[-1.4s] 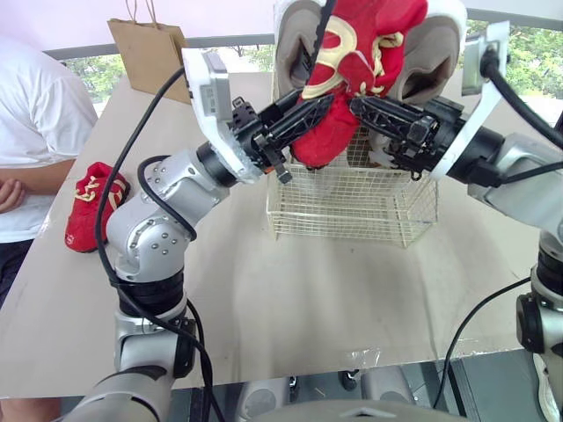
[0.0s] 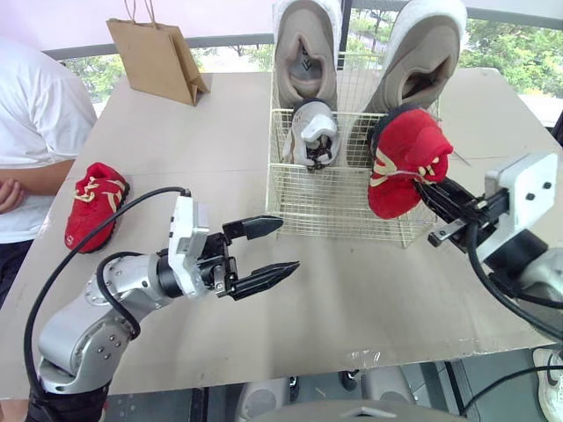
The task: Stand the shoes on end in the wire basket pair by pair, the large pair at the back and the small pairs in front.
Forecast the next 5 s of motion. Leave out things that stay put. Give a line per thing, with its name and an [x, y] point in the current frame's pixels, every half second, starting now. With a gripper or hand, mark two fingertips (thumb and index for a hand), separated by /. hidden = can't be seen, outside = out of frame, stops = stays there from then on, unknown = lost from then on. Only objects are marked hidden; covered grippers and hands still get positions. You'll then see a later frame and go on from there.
small red shoe with cream laces: [406, 160] [400, 187] [378, 193] [373, 196] [367, 198] stops
small red shoe with cream laces: [95, 208] [95, 208] [95, 208] [93, 210] [91, 212] [109, 220] [142, 233] [174, 245] [157, 244] [152, 250] [230, 185]
left gripper: [283, 222]/[300, 263] [286, 216]/[303, 260] [248, 200]/[267, 232] [178, 205]/[186, 228] [107, 211]/[105, 225] [104, 223]/[96, 231] [145, 237]/[136, 244] [186, 252]/[176, 258] [167, 234]/[148, 229] [155, 241]/[149, 236] [214, 185]/[225, 187]
right gripper: [413, 181]/[421, 175] [407, 208]/[416, 202] [400, 236]/[433, 214] [387, 250]/[408, 209] [374, 265]/[382, 203] [368, 272]/[371, 203] [366, 273]/[369, 205] [364, 274]/[368, 207] [359, 269]/[365, 205] [358, 270]/[365, 206] [371, 259]/[383, 199]
human hand: [12, 179]/[20, 183] [11, 178]/[18, 182] [10, 181]/[17, 185] outside outside outside outside [27, 199]/[36, 208] outside outside outside

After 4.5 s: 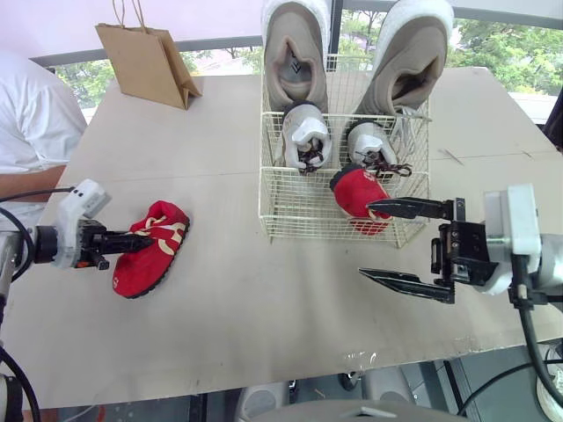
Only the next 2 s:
small red shoe with cream laces: [152, 250] [230, 185] [299, 137] [321, 158] [314, 187]
left gripper: [155, 241]/[149, 236] [214, 185]/[225, 187] [268, 143]/[292, 154] [296, 165]/[311, 184] [292, 194]/[304, 211]
right gripper: [358, 270]/[365, 206] [371, 259]/[383, 199] [383, 251]/[398, 194] [390, 253]/[404, 196] [397, 248]/[414, 197]

